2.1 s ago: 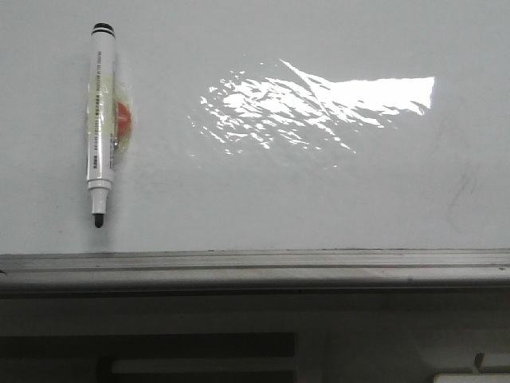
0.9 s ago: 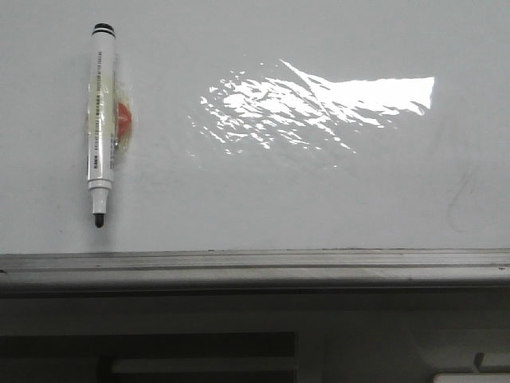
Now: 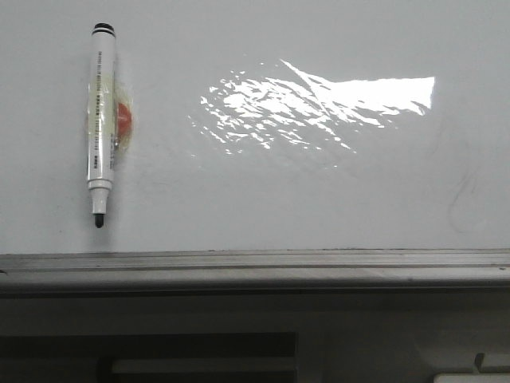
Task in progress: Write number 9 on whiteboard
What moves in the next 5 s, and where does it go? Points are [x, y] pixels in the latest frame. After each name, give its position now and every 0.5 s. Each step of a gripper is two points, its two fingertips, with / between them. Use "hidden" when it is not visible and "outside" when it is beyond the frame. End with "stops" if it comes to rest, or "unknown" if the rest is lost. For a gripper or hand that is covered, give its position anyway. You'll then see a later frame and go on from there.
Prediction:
white marker with red magnet: [101, 123] [101, 123] [101, 123] [101, 123] [101, 123] [102, 122] [104, 121] [107, 121] [120, 128] [141, 96] [168, 119]
left gripper: outside outside outside outside outside outside outside [135, 154]/[88, 115] [133, 169]/[100, 155] [135, 162]/[104, 129] [148, 188]/[124, 145]

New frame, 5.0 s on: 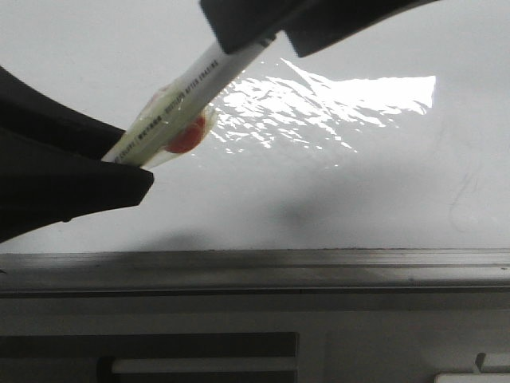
white marker with red magnet: [168, 119] [168, 119] [175, 108] [235, 34] [260, 4] [250, 22] [250, 47] [198, 67] [186, 75] [181, 75] [138, 91]
left gripper: [148, 188]/[124, 145] [148, 194]/[122, 150] [141, 171]/[115, 118] [44, 12]/[4, 0] outside outside [21, 2]/[0, 0] [134, 136]/[103, 98] [161, 170]/[133, 134] [158, 169]/[132, 139] [131, 173]/[95, 131]
right gripper: [217, 34]/[293, 43] [179, 70]/[235, 78] [170, 78]/[217, 86] [225, 18]/[264, 30] outside outside [267, 0]/[300, 11] [215, 0]/[256, 12] [199, 3]/[244, 20] [191, 4]/[244, 26] [207, 12]/[250, 24]

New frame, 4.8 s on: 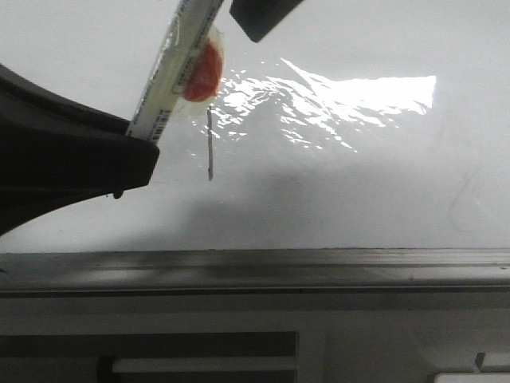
white marker with red magnet: [172, 73] [87, 118] [65, 134] [70, 140] [74, 145] stops
left gripper: [155, 165]/[127, 136] [95, 186]/[47, 122] [80, 195]/[27, 119] [68, 147]/[20, 132] [58, 109]/[15, 143] outside outside outside outside outside outside
right gripper: [183, 0]/[245, 28] [244, 30]/[256, 18] [260, 37]/[261, 16] outside outside outside outside outside outside outside outside

